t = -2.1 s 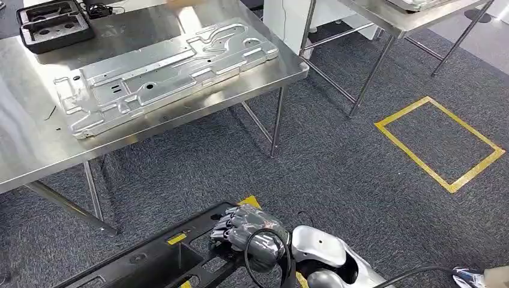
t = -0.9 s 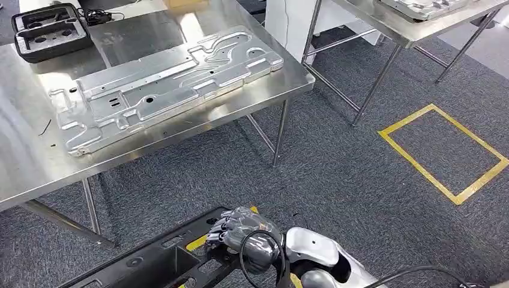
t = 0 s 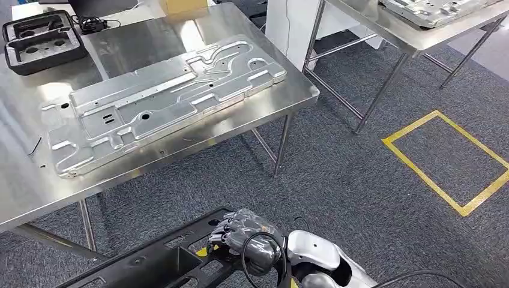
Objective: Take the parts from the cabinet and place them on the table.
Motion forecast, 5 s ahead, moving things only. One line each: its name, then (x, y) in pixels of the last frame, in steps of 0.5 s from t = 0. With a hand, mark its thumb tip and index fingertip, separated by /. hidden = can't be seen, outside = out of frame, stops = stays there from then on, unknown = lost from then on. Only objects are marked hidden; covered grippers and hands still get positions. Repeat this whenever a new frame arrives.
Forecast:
black plastic license plate holder: (152, 274) (154, 273) (146, 272) (142, 273) (146, 258) (150, 242) (157, 235) (178, 224) (190, 223) (196, 221) (196, 184)
right robot hand: (218, 253)/(209, 239) (219, 253)/(211, 239) (212, 252)/(203, 238) (207, 252)/(199, 239) (209, 234)/(200, 221) (213, 216)/(203, 204) (216, 208)/(206, 196) (239, 198)/(232, 187) (247, 199)/(240, 188) (250, 198)/(244, 187) (250, 163)/(243, 150)

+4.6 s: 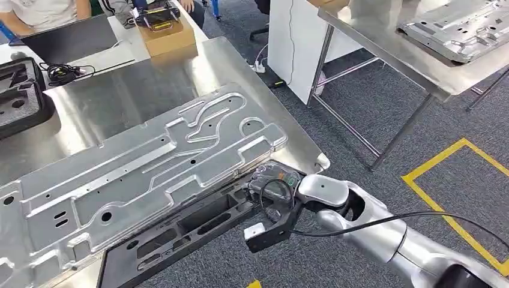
black plastic license plate holder: (196, 220) (196, 179) (198, 143) (206, 111) (212, 100) (219, 106) (227, 113) (233, 121) (237, 128) (239, 136) (240, 136)
right robot hand: (251, 197)/(244, 187) (249, 158)/(242, 144) (255, 124)/(248, 108) (277, 98)/(270, 81) (290, 91)/(283, 73) (296, 97)/(288, 79) (300, 105)/(293, 87) (305, 111)/(297, 94) (308, 115)/(301, 98) (308, 119)/(300, 102) (310, 119)/(302, 102)

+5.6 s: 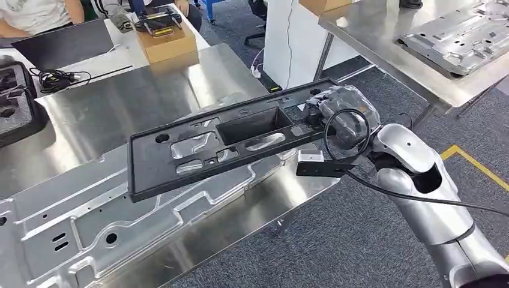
black plastic license plate holder: (243, 135) (250, 144) (241, 159) (235, 156) (230, 157) (224, 160) (221, 165) (222, 169) (223, 169) (222, 164) (221, 161)
right robot hand: (313, 119)/(305, 102) (316, 130)/(309, 113) (293, 150)/(286, 136) (283, 146)/(277, 133) (274, 148)/(267, 135) (267, 153)/(260, 140) (266, 167)/(261, 154) (262, 176)/(256, 159) (262, 178)/(254, 157) (301, 130)/(295, 93) (369, 74)/(378, 21)

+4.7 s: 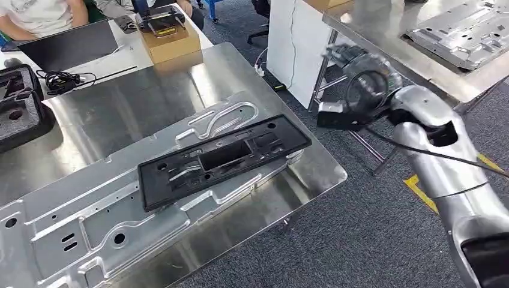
black plastic license plate holder: (222, 161) (221, 161) (223, 159) (225, 158) (222, 149) (228, 132) (232, 111) (236, 90) (241, 71) (243, 56) (233, 43)
right robot hand: (326, 99)/(323, 53) (398, 57)/(415, 0) (381, 77)/(398, 12) (364, 97)/(381, 24) (357, 101)/(373, 27) (351, 101)/(367, 26) (348, 100)/(364, 25) (341, 100)/(356, 24) (336, 102)/(351, 26) (331, 107)/(344, 33) (329, 106)/(342, 32)

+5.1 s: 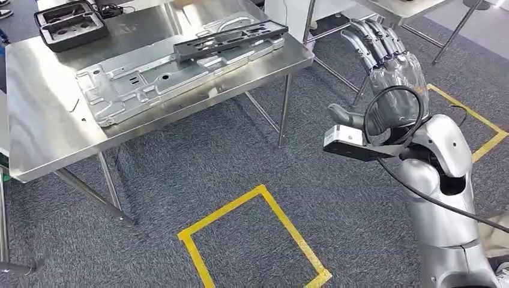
black plastic license plate holder: (231, 41) (229, 31) (227, 21) (195, 21) (135, 31) (86, 39) (40, 46) (3, 52) hidden hidden hidden
robot's right hand: (358, 58) (355, 58) (350, 60) (349, 59) (350, 55) (349, 52) (348, 52) (352, 47) stops

